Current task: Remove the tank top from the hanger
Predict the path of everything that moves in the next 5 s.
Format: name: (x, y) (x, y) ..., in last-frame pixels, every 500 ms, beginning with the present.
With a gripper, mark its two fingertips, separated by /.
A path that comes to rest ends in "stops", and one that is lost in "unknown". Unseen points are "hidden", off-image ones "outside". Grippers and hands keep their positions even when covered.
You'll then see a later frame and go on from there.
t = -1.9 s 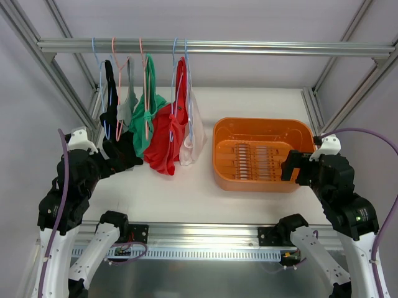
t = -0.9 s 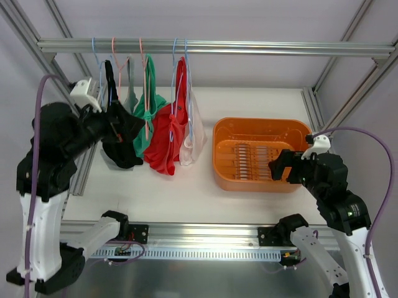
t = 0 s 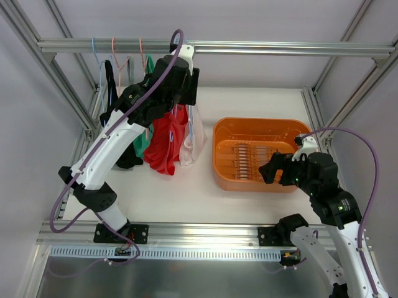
white tank top: (192, 133) (192, 133) (191, 132) (190, 129) (179, 161) (170, 188) (169, 195) (170, 194) (175, 190) (175, 186) (177, 184)
blue wire hanger: (189, 93) (189, 92) (188, 87) (188, 92) (165, 128) (159, 157) (161, 164) (162, 164) (163, 163) (159, 160) (161, 154)
robot's left gripper: (183, 89)/(195, 91) (189, 91)/(190, 91) (189, 87)/(189, 87) (186, 80)/(186, 80) (165, 119)/(165, 119) (149, 159)/(150, 160) (159, 161)/(160, 161) (160, 161)/(161, 161) (159, 160)/(159, 161) (155, 160)/(155, 161) (160, 150)/(160, 150)
robot's right gripper: (260, 168)/(281, 167) (259, 168)/(280, 166) (258, 169)/(279, 167) (259, 169)/(279, 167) (252, 167)/(271, 162) (218, 168)/(225, 160) (198, 152)/(204, 147) (196, 145)/(196, 144) (206, 140)/(206, 140) (212, 138)/(212, 138) (215, 134)/(216, 134)

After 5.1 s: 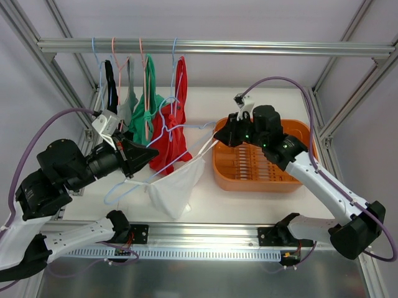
white tank top: (177, 184) (172, 193) (174, 193) (172, 199) stops
blue wire hanger: (162, 153) (180, 126) (183, 92) (180, 86) (157, 98) (172, 123) (189, 93) (190, 85) (185, 89) (188, 83) (187, 89)
robot's left gripper: (159, 150)/(159, 150) (172, 132)/(173, 132) (185, 109)/(186, 110) (183, 103)/(183, 103) (151, 117)/(152, 117) (169, 125)/(170, 125) (193, 83)/(194, 83) (195, 83)/(196, 83) (181, 90)/(193, 89) (138, 101)/(164, 101) (110, 130)/(137, 128)
robot's right gripper: (215, 135)/(215, 135) (200, 162)/(200, 162) (194, 181)/(196, 179) (186, 184)/(196, 176) (202, 176)/(217, 165) (223, 169)/(242, 159) (227, 167)/(247, 158) (226, 167)/(246, 158) (210, 173)/(227, 162) (185, 196)/(196, 177) (168, 206)/(179, 187)

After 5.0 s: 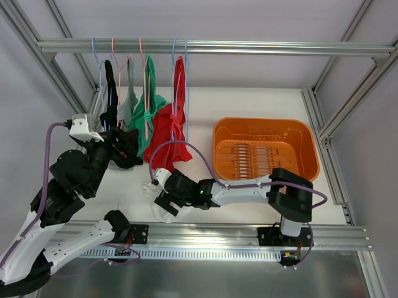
white tank top: (170, 199) (173, 201) (195, 172) (249, 142) (248, 155) (248, 161) stops
red tank top: (168, 130) (168, 130) (168, 130) (168, 130) (168, 130) (168, 130) (168, 130) (167, 127) (167, 134) (162, 153) (165, 161)
blue wire hanger: (175, 90) (175, 90) (175, 90) (175, 90) (175, 90) (175, 90) (174, 89) (165, 85) (157, 114) (155, 166) (157, 187)
robot's left gripper: (111, 130)/(137, 129) (119, 142)/(144, 146) (109, 149)/(132, 152) (111, 136)/(135, 138) (149, 97)/(175, 98) (163, 87)/(179, 89) (174, 90)/(174, 90) (166, 83)/(166, 83) (156, 114)/(156, 114) (153, 170)/(154, 170) (157, 191)/(158, 191)
robot's right gripper: (168, 206)/(179, 187) (177, 202)/(178, 201) (197, 173)/(198, 172) (249, 139)/(251, 138) (250, 147)/(274, 143) (251, 151)/(274, 146) (248, 155)/(271, 149) (244, 155)/(267, 149) (234, 162)/(252, 151) (206, 178)/(214, 162) (189, 169)/(196, 161)

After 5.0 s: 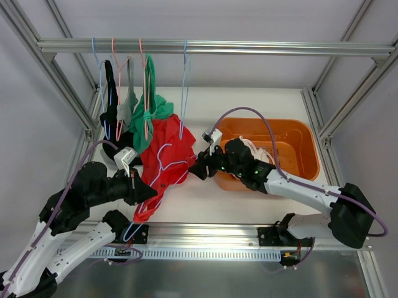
red tank top: (165, 161) (165, 163) (164, 161) (164, 161) (166, 161) (174, 164) (172, 168) (174, 173) stops
blue wire hanger: (157, 189) (155, 189) (153, 188) (155, 177) (160, 156) (182, 102) (146, 93) (153, 114) (159, 121) (169, 86) (176, 87)
robot's left gripper: (157, 192)/(158, 192) (155, 193)/(155, 193) (152, 193)/(153, 193) (151, 192)/(151, 192) (144, 180)/(144, 180) (179, 122)/(179, 123) (145, 123)/(146, 124) (151, 139)/(152, 139) (158, 130)/(158, 130) (171, 85)/(171, 85) (179, 92)/(179, 92)
robot's right gripper: (188, 168)/(195, 161) (187, 165)/(192, 160) (185, 156)/(188, 154) (193, 146)/(193, 146) (199, 138)/(199, 138) (200, 170)/(200, 170) (189, 185)/(189, 185) (186, 184)/(202, 170) (202, 175)/(220, 161) (209, 173)/(227, 159) (206, 174)/(224, 160)

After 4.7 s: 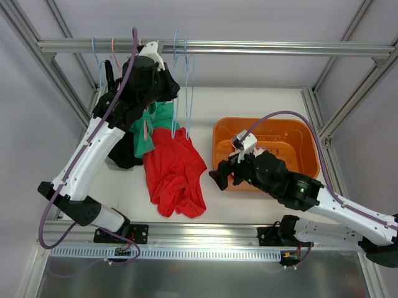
blue wire hanger: (189, 89) (188, 89) (187, 89) (189, 78) (192, 85) (191, 89) stops
red tank top: (174, 173) (174, 173) (174, 173) (174, 172) (179, 177) (186, 176) (210, 164) (238, 142) (263, 126) (276, 134) (266, 159)
blue wire hanger: (175, 86) (177, 88) (178, 89) (179, 78) (180, 84) (179, 88) stops
robot's left gripper: (178, 86)/(179, 86) (169, 93)/(176, 92) (123, 118)/(148, 117) (116, 150)/(140, 154) (118, 156)/(142, 159) (97, 161)/(121, 158) (94, 161)/(118, 157) (94, 162)/(118, 157) (96, 161)/(120, 157) (97, 161)/(121, 157) (109, 125)/(135, 124)
robot's right gripper: (210, 172)/(229, 158) (198, 180)/(214, 164) (176, 187)/(188, 169) (168, 185)/(184, 172) (181, 184)/(182, 184) (186, 164)/(187, 164) (210, 140)/(211, 139) (254, 89)/(255, 89) (287, 54)/(288, 54) (283, 102)/(283, 102) (259, 139)/(275, 138)

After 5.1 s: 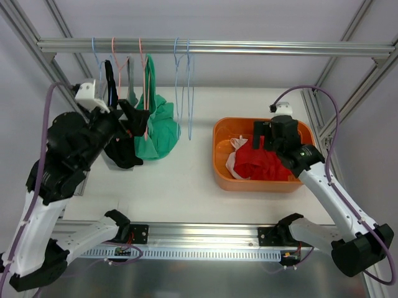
green tank top: (154, 121) (154, 121) (154, 121) (154, 121) (154, 121) (154, 120) (154, 116) (152, 135) (152, 159) (152, 171) (152, 169)
pink wire hanger: (146, 89) (146, 89) (139, 89) (141, 89) (141, 89) (141, 87) (135, 91) (139, 147) (136, 189) (133, 205) (134, 201)
robot's left gripper: (123, 110)/(149, 110) (134, 90)/(159, 92) (143, 89)/(157, 91) (130, 86)/(152, 88) (143, 90)/(148, 91) (141, 85)/(142, 85) (138, 93)/(139, 93) (139, 151)/(140, 151) (135, 202)/(136, 202) (136, 208)/(136, 208) (139, 203)/(139, 203)
robot's right gripper: (257, 138)/(280, 138) (267, 136)/(291, 136) (260, 142)/(282, 140) (254, 144)/(275, 141) (248, 146)/(267, 140) (241, 145)/(259, 139) (234, 149)/(248, 140) (206, 167)/(213, 150) (163, 172)/(172, 159) (161, 170)/(169, 161) (168, 172)/(175, 164)

